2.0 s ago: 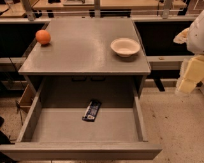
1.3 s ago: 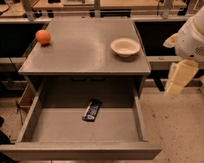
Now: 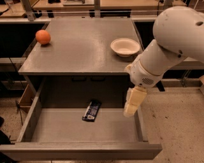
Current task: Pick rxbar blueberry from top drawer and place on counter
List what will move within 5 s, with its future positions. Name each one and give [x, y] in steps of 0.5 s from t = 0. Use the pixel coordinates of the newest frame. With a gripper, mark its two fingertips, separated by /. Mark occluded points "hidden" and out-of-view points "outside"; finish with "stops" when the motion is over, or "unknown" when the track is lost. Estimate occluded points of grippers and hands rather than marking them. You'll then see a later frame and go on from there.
blue rxbar blueberry snack bar: [92, 110] [92, 110] [92, 110] [92, 110] [92, 110] [92, 110] [92, 110] [92, 111] [92, 113] [94, 112] [101, 105]
white robot gripper with tan fingers: [127, 116]/[125, 70] [113, 122]/[115, 78] [100, 126]/[105, 85] [87, 127]/[95, 89] [77, 127]/[88, 93] [77, 127]/[88, 95] [82, 125]/[93, 94] [87, 123]/[95, 99] [88, 122]/[93, 104] [91, 119]/[94, 106] [97, 113]/[100, 98]

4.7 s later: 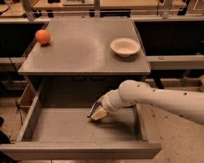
blue rxbar blueberry snack bar: [96, 111] [103, 102] [111, 95] [119, 84] [112, 70] [96, 58] [80, 57] [73, 61] [72, 62] [73, 62] [74, 62]
white robot gripper with tan fingers: [92, 118]/[95, 104] [99, 110]/[102, 95] [107, 103]/[109, 87] [117, 92]/[118, 76] [109, 78]/[110, 61] [93, 66]/[95, 51] [76, 64]/[79, 50] [70, 67]/[73, 54] [69, 68]/[72, 55] [69, 68]/[73, 54] [71, 76]/[84, 45]

